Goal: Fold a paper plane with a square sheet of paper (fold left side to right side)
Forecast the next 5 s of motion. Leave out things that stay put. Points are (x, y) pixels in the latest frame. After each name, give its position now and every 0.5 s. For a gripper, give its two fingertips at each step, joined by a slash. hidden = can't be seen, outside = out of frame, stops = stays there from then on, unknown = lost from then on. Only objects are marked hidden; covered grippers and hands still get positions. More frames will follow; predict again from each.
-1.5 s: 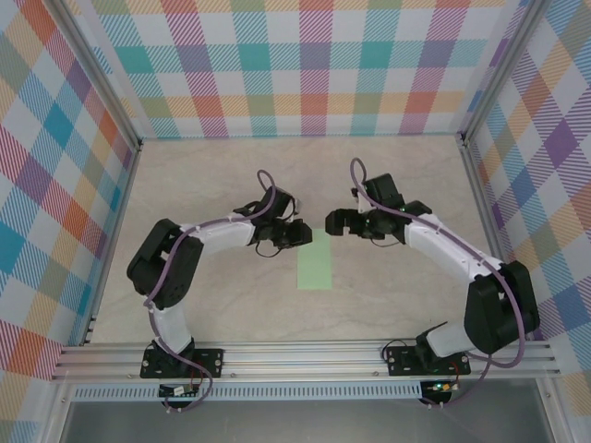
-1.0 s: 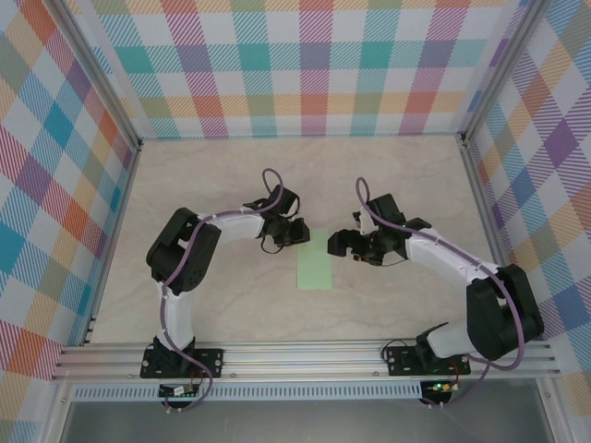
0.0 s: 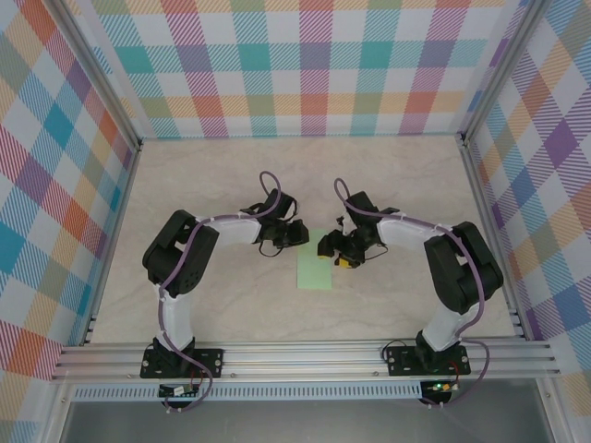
robot's left gripper: (303, 240)/(306, 239) (303, 240)/(306, 239) (303, 240)/(306, 239) (302, 240)/(308, 238) (283, 220)/(297, 219) (296, 274)/(315, 287) (315, 274)/(335, 290) (316, 274)/(331, 286) (322, 278)/(324, 280) (323, 280)/(323, 280) (319, 276)/(319, 276)
robot's right gripper: (319, 257)/(335, 263) (316, 264)/(331, 269) (315, 263)/(330, 268) (313, 256)/(326, 262) (312, 248)/(322, 254) (308, 241)/(318, 246) (309, 242)/(318, 247) (309, 242)/(318, 247) (309, 241)/(319, 246) (315, 208)/(331, 216) (352, 228)/(359, 231)

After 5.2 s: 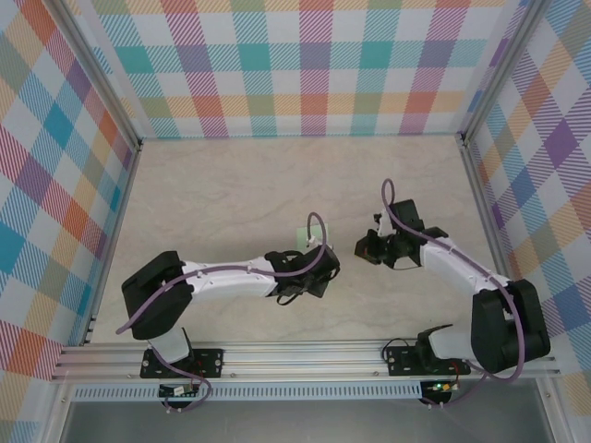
robot's left gripper: (317, 276)/(317, 276) (311, 274)/(311, 274) (304, 271)/(304, 271) (299, 269)/(299, 269) (295, 266)/(295, 266) (298, 265)/(298, 265) stops
robot's right gripper: (354, 253)/(354, 253) (331, 275)/(331, 275) (330, 282)/(330, 282) stops

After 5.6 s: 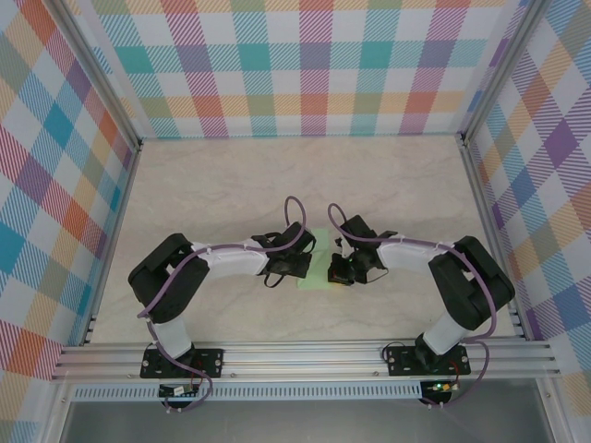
robot's left gripper: (299, 264)/(299, 264) (299, 264)/(299, 264) (300, 263)/(300, 263) (300, 263)/(300, 263) (300, 263)/(300, 263) (297, 263)/(301, 264) (300, 263)/(308, 265) (311, 277)/(317, 278) (307, 277)/(313, 279) (305, 279)/(310, 280) (298, 284)/(303, 285)
robot's right gripper: (330, 281)/(330, 281) (328, 266)/(328, 266) (313, 256)/(313, 256) (312, 258)/(312, 258) (315, 261)/(315, 261) stops

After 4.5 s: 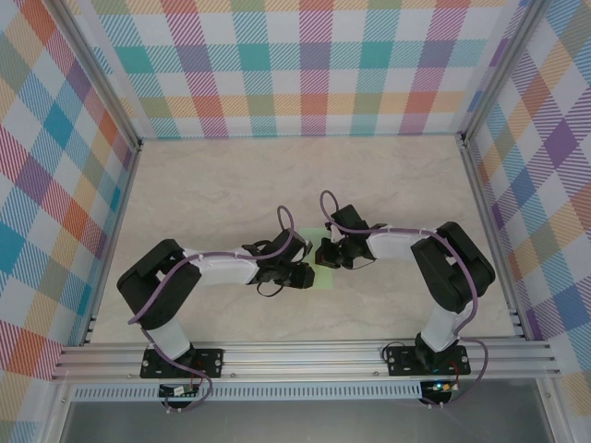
robot's left gripper: (305, 279)/(310, 280) (299, 283)/(304, 284) (294, 288)/(298, 289) (303, 277)/(307, 277) (301, 284)/(305, 283) stops
robot's right gripper: (317, 262)/(317, 262) (318, 263)/(318, 263) (318, 263)/(318, 263) (318, 263)/(318, 263) (321, 263)/(321, 263) (316, 267)/(316, 267) (310, 274)/(310, 274) (312, 273)/(312, 273) (323, 264)/(323, 264) (332, 251)/(332, 251) (318, 263)/(318, 263)

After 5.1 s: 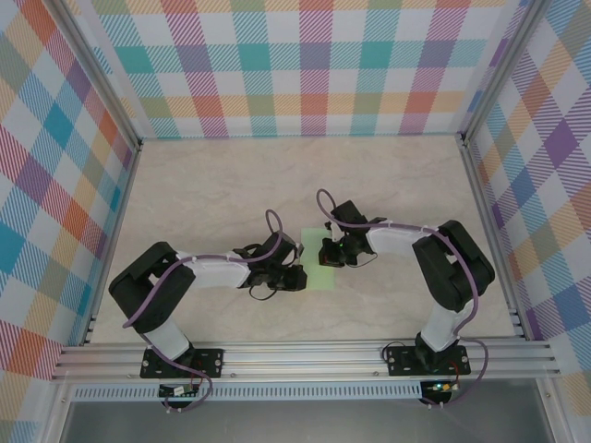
light green paper: (318, 259) (318, 259) (318, 259) (318, 259) (318, 259) (317, 259) (317, 258) (317, 258) (320, 252) (329, 180) (313, 179)
robot's left gripper: (301, 283)/(303, 283) (306, 277)/(308, 277) (314, 277)/(316, 278) (307, 284)/(309, 284) (296, 291)/(299, 291) (292, 261)/(305, 258) (302, 261)/(305, 260) (299, 259)/(302, 258) (281, 250)/(294, 246) (260, 201)/(275, 198) (293, 199)/(299, 205)
robot's right gripper: (322, 262)/(322, 262) (323, 262)/(323, 262) (323, 262)/(323, 262) (323, 262)/(323, 262) (322, 263)/(322, 263) (324, 239)/(346, 240) (326, 261)/(349, 262) (311, 261)/(328, 265) (312, 255)/(313, 255) (327, 186)/(327, 186) (305, 192)/(305, 192)

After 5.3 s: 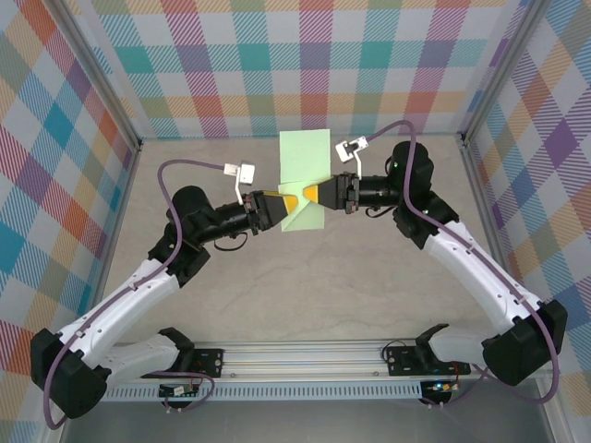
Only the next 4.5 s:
light green paper: (304, 179) (301, 202) (285, 224) (285, 240) (299, 254) (308, 258) stops
robot's left gripper: (295, 198)/(297, 200) (291, 216)/(291, 216) (274, 243)/(274, 243) (291, 253)/(291, 253) (304, 264)/(309, 266) (311, 262)/(333, 266) (277, 245)/(298, 236) (280, 249)/(297, 238) (286, 256)/(301, 245) (292, 255)/(305, 244)
robot's right gripper: (305, 193)/(305, 192) (328, 202)/(344, 200) (396, 233)/(435, 237) (413, 238)/(454, 245) (417, 241)/(458, 247) (408, 243)/(448, 247) (337, 248)/(360, 250) (308, 232)/(323, 236) stops

